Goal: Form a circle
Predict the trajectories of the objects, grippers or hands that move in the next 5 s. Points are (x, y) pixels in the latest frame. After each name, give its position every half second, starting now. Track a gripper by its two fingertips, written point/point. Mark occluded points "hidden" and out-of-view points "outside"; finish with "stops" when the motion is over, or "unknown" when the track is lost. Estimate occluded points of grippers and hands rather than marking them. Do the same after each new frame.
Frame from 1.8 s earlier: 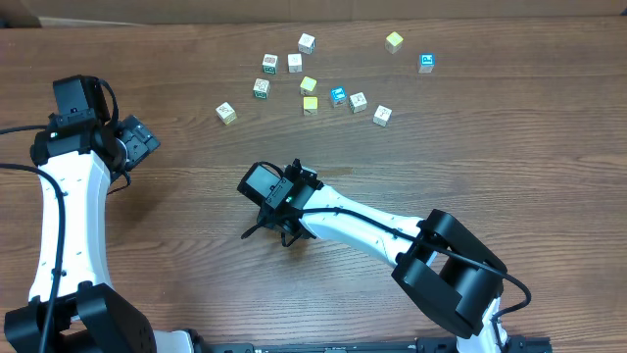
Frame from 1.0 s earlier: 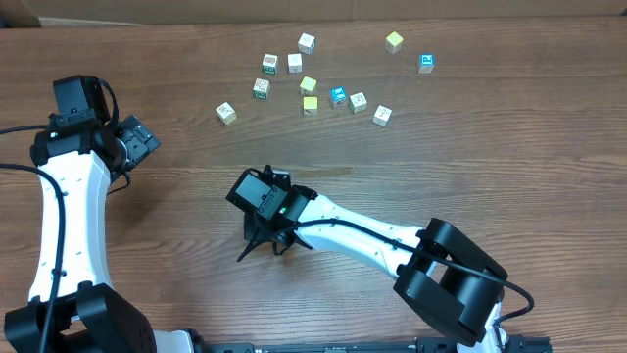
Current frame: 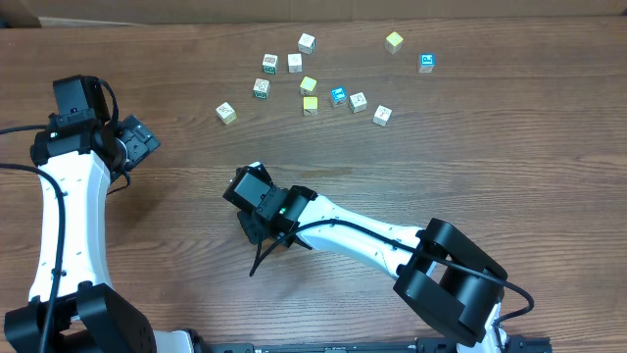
robot's right gripper: (255, 220)/(264, 215) (256, 220)/(265, 216) (254, 221)/(267, 215) (251, 222)/(268, 214) (251, 224)/(270, 215) (253, 222)/(266, 217) (252, 222)/(266, 215) (244, 210)/(259, 203) (242, 237)/(261, 228) (244, 227)/(264, 219) (247, 223)/(267, 216)

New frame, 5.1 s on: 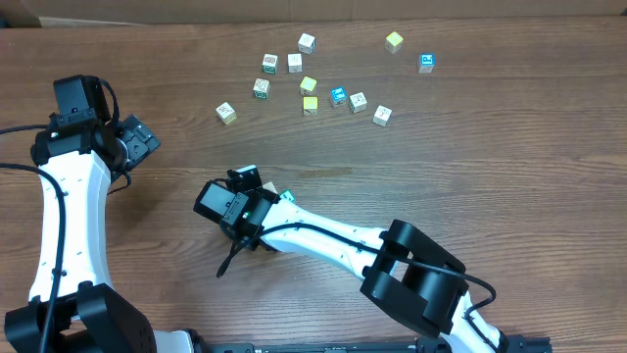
robot's right gripper: (249, 222)/(269, 215) (256, 220)/(269, 216) (256, 220)/(268, 216) (258, 217)/(270, 213) (258, 217)/(270, 213) (257, 217)/(271, 212) (252, 217)/(274, 209) (259, 157)/(284, 150) (330, 92)/(364, 93) (364, 73)/(400, 80) (380, 91)/(415, 100)

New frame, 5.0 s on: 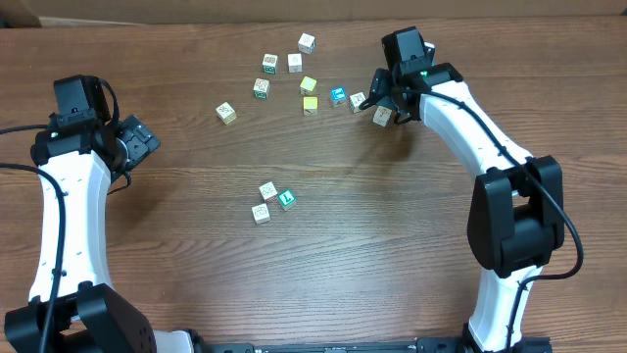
robot's right gripper: (380, 91)/(415, 100) (378, 90)/(411, 99) (375, 100)/(407, 108) (376, 100)/(407, 108) (365, 112)/(366, 112) (277, 175)/(277, 175) (244, 211)/(244, 211) (245, 223)/(245, 223) stops

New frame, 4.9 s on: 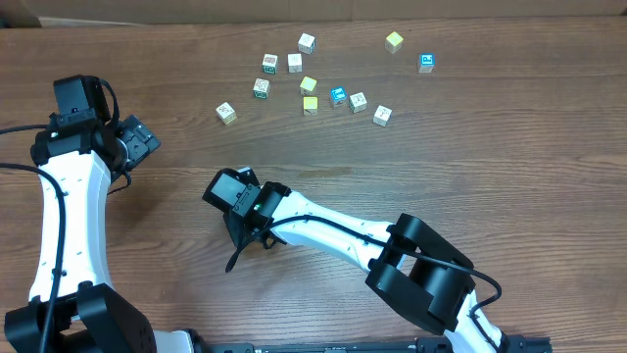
robot's right gripper: (249, 225)/(249, 225) (251, 225)/(251, 225) (255, 221)/(255, 221) (254, 221)/(254, 221) (242, 175)/(256, 170) (352, 93)/(385, 98) (367, 98)/(401, 105) (366, 94)/(398, 99) (372, 109)/(399, 114) (378, 116)/(398, 120) (372, 111)/(401, 116)

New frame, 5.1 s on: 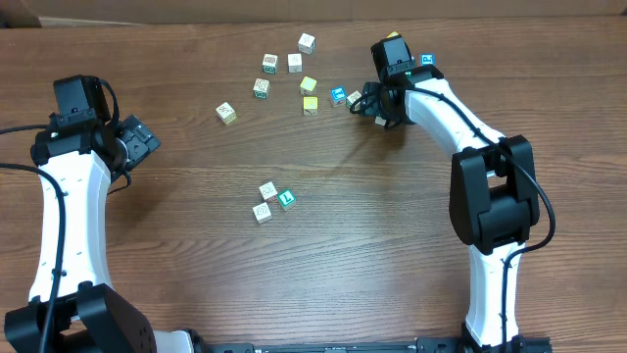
white block with green side: (355, 101) (355, 101) hidden hidden hidden (357, 137) (360, 149) (335, 187) (300, 239) (290, 246) (288, 241)
robot's right gripper: (370, 104)/(400, 110) (356, 88)/(389, 83) (346, 96)/(371, 84) (352, 103)/(365, 96) (355, 96)/(362, 92) (358, 112)/(366, 109) (360, 146)/(368, 145) (338, 176)/(346, 175) (293, 239)/(301, 236) (287, 244)/(295, 242) (287, 228)/(295, 226)

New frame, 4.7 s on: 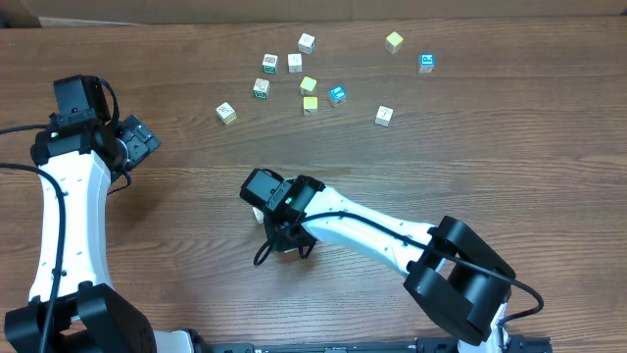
robot's right gripper: (287, 240)/(295, 238) (287, 228)/(295, 226) (282, 229)/(300, 225) (280, 230)/(302, 226) (279, 225)/(296, 221) (295, 239)/(295, 239) (294, 254)/(294, 254) (291, 245)/(291, 245) (292, 251)/(292, 251) (288, 250)/(288, 250) (285, 245)/(285, 245)

